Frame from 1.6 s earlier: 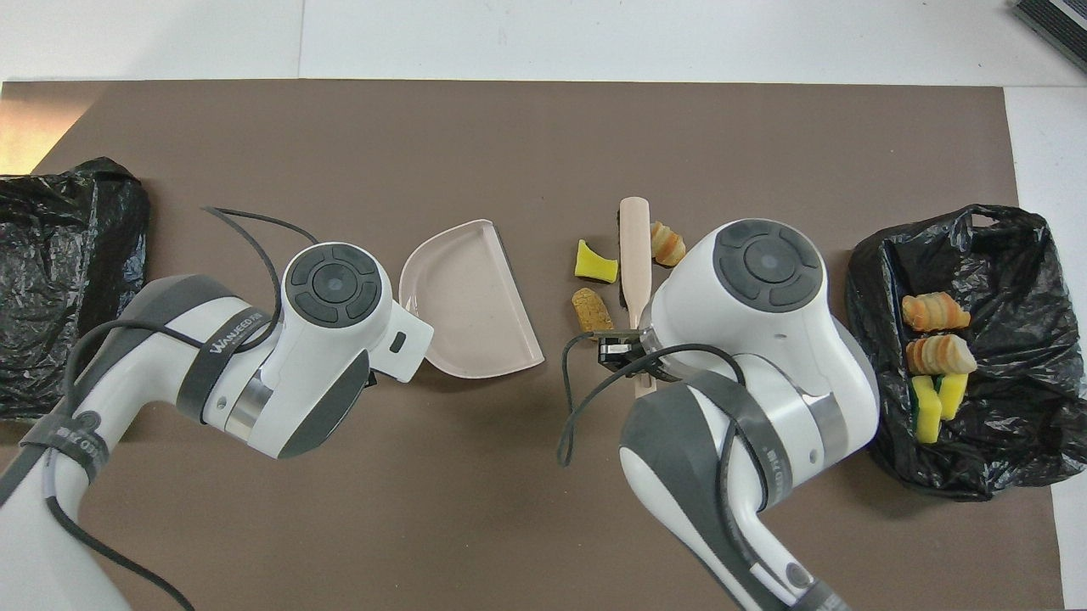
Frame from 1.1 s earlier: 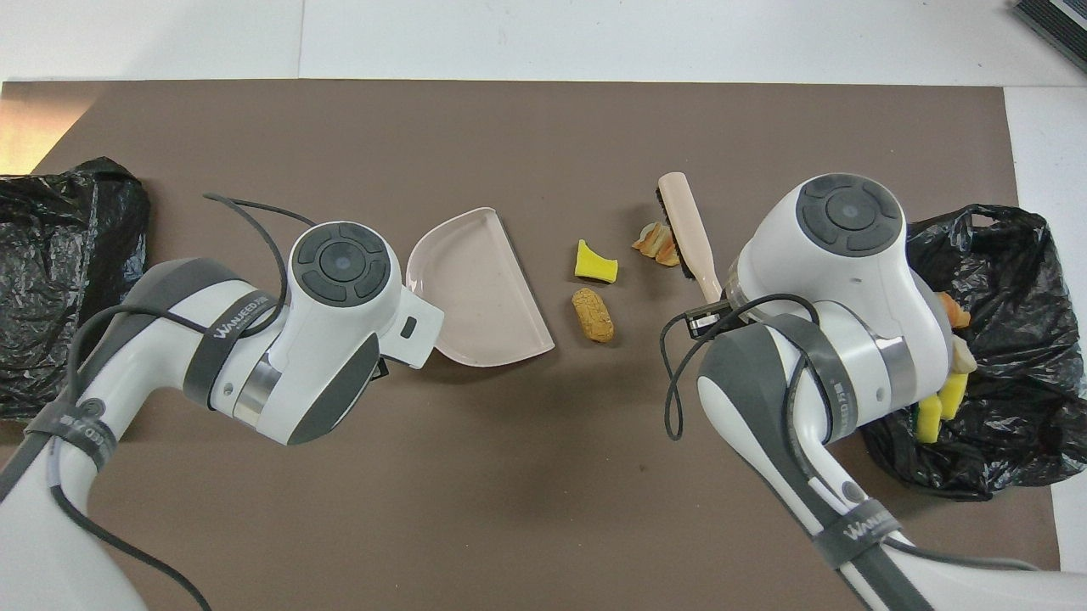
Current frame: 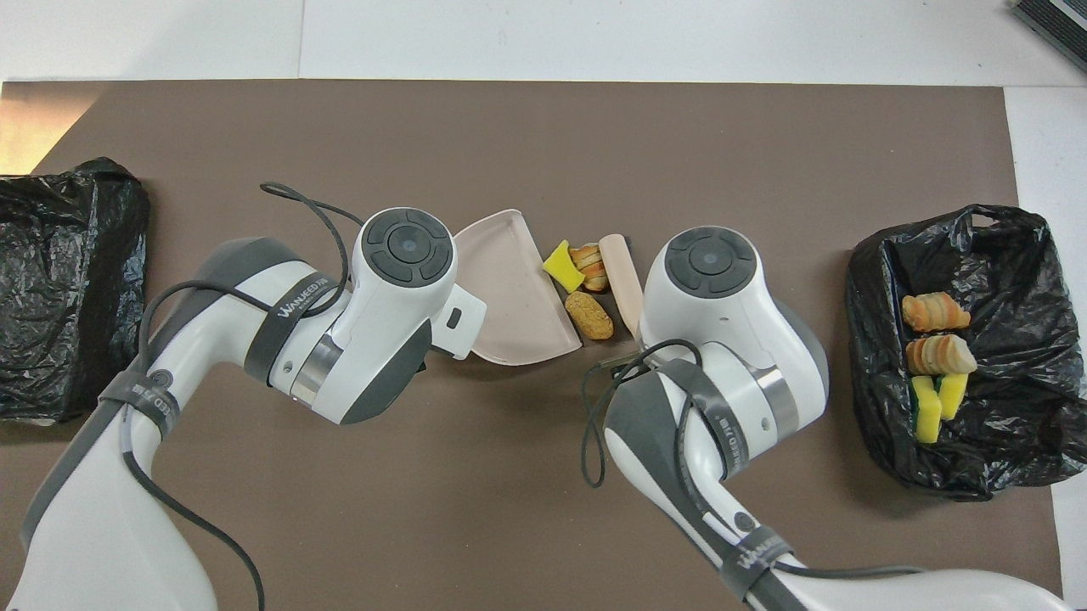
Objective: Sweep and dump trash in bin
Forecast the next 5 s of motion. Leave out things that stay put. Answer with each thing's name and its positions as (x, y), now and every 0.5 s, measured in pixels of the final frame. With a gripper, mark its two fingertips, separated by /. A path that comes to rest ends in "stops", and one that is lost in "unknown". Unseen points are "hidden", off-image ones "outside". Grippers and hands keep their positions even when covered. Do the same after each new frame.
beige dustpan: (486, 299) (487, 294) (488, 290) (442, 268) (376, 241) (238, 234) (98, 262) (11, 299) (3, 295) hidden hidden
beige hand brush: (642, 329) (615, 342) (591, 356) (599, 404) (533, 482) (488, 519) (477, 531) (484, 534) (487, 529) (491, 525) (493, 523)
yellow wedge piece: (562, 266) (519, 269) (476, 271) (426, 245) (366, 216) (237, 207) (100, 233) hidden hidden hidden hidden
striped croissant piece: (589, 266) (549, 274) (508, 281) (462, 257) (403, 230) (275, 223) (136, 251) (28, 285) (5, 278) (41, 272) (65, 273)
brown oval nugget: (588, 316) (539, 320) (491, 323) (439, 301) (374, 279) (239, 276) (95, 302) hidden hidden (46, 334) (46, 334)
robot's left gripper: (394, 343)/(386, 322) (402, 341)/(394, 321) (396, 328)/(391, 307) (334, 300)/(330, 279) (265, 275)/(262, 252) (111, 266)/(109, 240) outside outside outside outside outside
robot's right gripper: (666, 386)/(648, 390) (606, 424)/(587, 429) (624, 434)/(604, 439) (633, 497)/(611, 499) (554, 583)/(532, 584) outside outside outside outside outside/(477, 609) (511, 590)/(466, 587)

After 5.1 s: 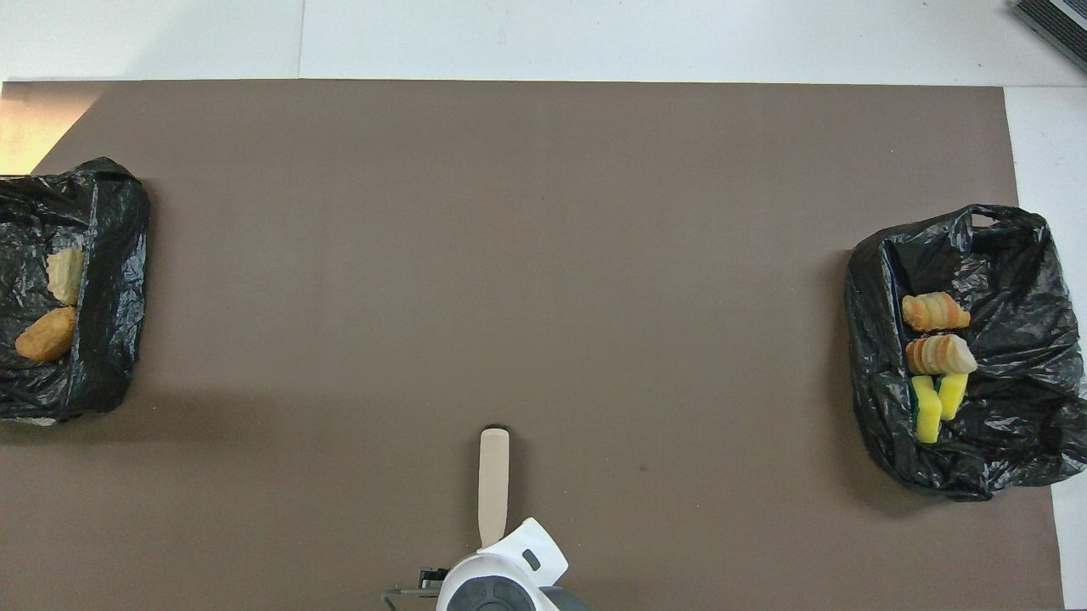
beige dustpan: hidden hidden (102, 266) (253, 233) (359, 207) (443, 220) (489, 236) (501, 248) stops
robot's left gripper: outside outside outside (164, 299)/(150, 280) (319, 301)/(297, 293) (442, 321)/(420, 316) (490, 323)/(468, 323) (505, 332)/(476, 332) (483, 310)/(417, 315) (377, 236)/(304, 247) (254, 214)/(172, 218)
robot's right gripper: (511, 583)/(453, 577) (551, 557)/(481, 549) (617, 548)/(540, 533) (780, 450)/(693, 434) (864, 375)/(768, 358) (894, 342)/(798, 329) (897, 342)/(800, 329) (910, 339)/(814, 324) (927, 327)/(830, 310) (966, 324)/(870, 309) (968, 324)/(868, 313)

